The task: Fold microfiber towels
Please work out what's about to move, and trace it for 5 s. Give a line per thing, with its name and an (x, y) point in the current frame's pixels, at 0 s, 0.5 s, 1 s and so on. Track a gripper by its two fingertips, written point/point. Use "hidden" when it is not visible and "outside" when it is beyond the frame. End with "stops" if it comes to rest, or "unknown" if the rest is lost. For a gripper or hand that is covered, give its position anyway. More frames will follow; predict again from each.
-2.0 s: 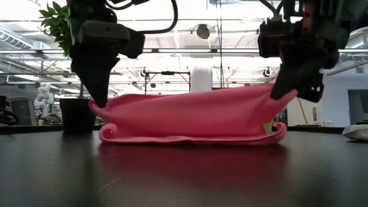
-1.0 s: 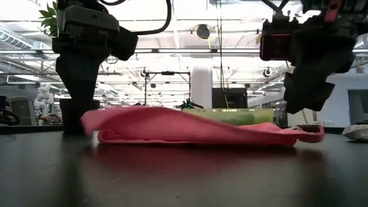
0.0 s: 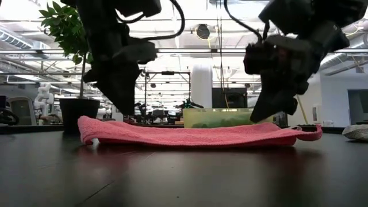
pink microfiber towel: (195, 135) (198, 135) (198, 135) (198, 135) (198, 135) (198, 135) (198, 135) (194, 136) (196, 131) (198, 127) (198, 122)
left gripper: (128, 116)/(132, 114) (103, 129)/(113, 126) (109, 128)/(120, 126) (115, 126)/(127, 126) (120, 126)/(133, 126) (125, 128)/(138, 126) (124, 132)/(136, 130) (125, 132)/(128, 131) (130, 122)/(132, 121) (134, 112)/(136, 111) (140, 97)/(142, 95)
right gripper: (254, 122)/(251, 120) (257, 135)/(254, 133) (257, 130)/(253, 125) (257, 125)/(252, 117) (256, 124)/(252, 117) (256, 132)/(252, 129) (255, 132)/(252, 129) (256, 134)/(254, 132) (260, 124)/(257, 122) (264, 115)/(261, 112) (267, 108)/(264, 106)

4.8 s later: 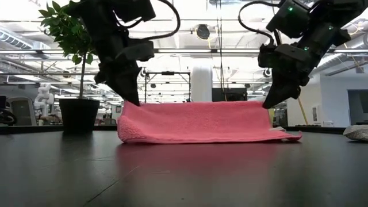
pink microfiber towel: (199, 124) (197, 120) (193, 116) (200, 119) (209, 121) (218, 124) (227, 130) (236, 136) (236, 136) (233, 137) (222, 130)
left gripper: (137, 106)/(139, 105) (145, 83)/(147, 81) (136, 71)/(138, 68) (143, 81)/(147, 79) (139, 90)/(142, 88) (131, 100)/(135, 98) (132, 101)/(131, 107) (135, 93)/(127, 113) (182, 100)/(168, 113) (159, 130)/(151, 129) (161, 133)/(157, 131)
right gripper: (266, 109)/(263, 106) (268, 108)/(265, 105) (280, 104)/(277, 101) (292, 100)/(288, 96) (314, 105)/(310, 101) (338, 114)/(333, 110) outside outside (317, 101)/(309, 95) (313, 139)/(304, 134) (274, 136)/(268, 132)

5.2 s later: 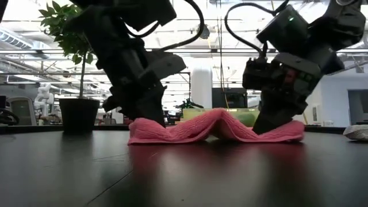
pink microfiber towel: (217, 128) (219, 131) (220, 132) (220, 132) (222, 133) (220, 133) (223, 133) (248, 132) (248, 132) (246, 132) (244, 133)
left gripper: (162, 134)/(159, 132) (178, 113)/(178, 110) (186, 109)/(188, 106) (184, 123)/(187, 121) (172, 133)/(174, 131) (166, 133)/(168, 131) (162, 133)/(164, 131) (159, 140)/(162, 138) (218, 78)/(221, 74) (207, 103)/(209, 100) (196, 128)/(198, 126)
right gripper: (258, 135)/(253, 131) (240, 106)/(236, 102) (213, 99)/(211, 95) (205, 122)/(202, 118) (208, 129)/(205, 126) (212, 129)/(209, 127) (222, 129)/(220, 126) (239, 112)/(236, 109) (242, 120)/(239, 117) (246, 119)/(243, 117) (250, 119)/(247, 116)

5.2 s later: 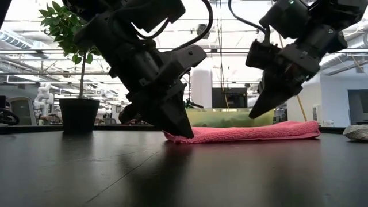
pink microfiber towel: (243, 133) (245, 133) (246, 133) (245, 133) (242, 133) (242, 133) (244, 133) (248, 132) (252, 132) (255, 133) (259, 133)
right gripper: (252, 119)/(249, 116) (270, 125)/(266, 123) (288, 131)/(284, 129) (303, 134)/(299, 132) (280, 110)/(277, 108) (237, 98)/(234, 96) (242, 123)/(239, 121) (246, 101)/(243, 99) (249, 95)/(246, 93) (251, 113)/(249, 111) (254, 132)/(251, 129)

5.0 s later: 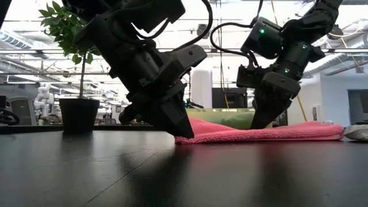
pink microfiber towel: (259, 133) (257, 133) (257, 133) (257, 133) (255, 133) (248, 133) (252, 133) (253, 133) (255, 134) stops
left gripper: (191, 139)/(194, 137) (196, 128)/(199, 125) (179, 129)/(181, 127) (158, 133)/(161, 131) (183, 112)/(186, 110) (165, 133)/(167, 130) (160, 137)/(163, 135) stops
right gripper: (254, 132)/(251, 129) (263, 113)/(260, 111) (270, 119)/(267, 116) (275, 128)/(273, 126) (279, 119)/(276, 116) (293, 126)/(290, 123) (323, 129)/(318, 128) (295, 117)/(291, 114) (304, 125)/(301, 122) (302, 113)/(299, 110) (309, 108)/(306, 105)

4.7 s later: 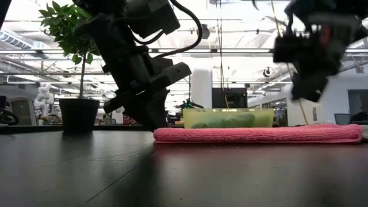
left gripper: (159, 137)/(162, 135) (159, 137)/(162, 135) (159, 137)/(162, 135) (164, 129)/(167, 127) (174, 111)/(177, 108) (178, 102)/(181, 99) (177, 105)/(181, 103) (178, 106)/(182, 103) (177, 106)/(181, 103) (177, 107)/(181, 104) (173, 109)/(177, 106)
right gripper: (295, 101)/(292, 98) (318, 113)/(315, 110) (341, 125)/(337, 122) (340, 128)/(335, 126) (315, 125)/(311, 122) (311, 124)/(307, 122) (283, 96)/(280, 97) (247, 54)/(246, 61) (292, 90)/(289, 88) (308, 119)/(304, 117) (317, 130)/(313, 129)

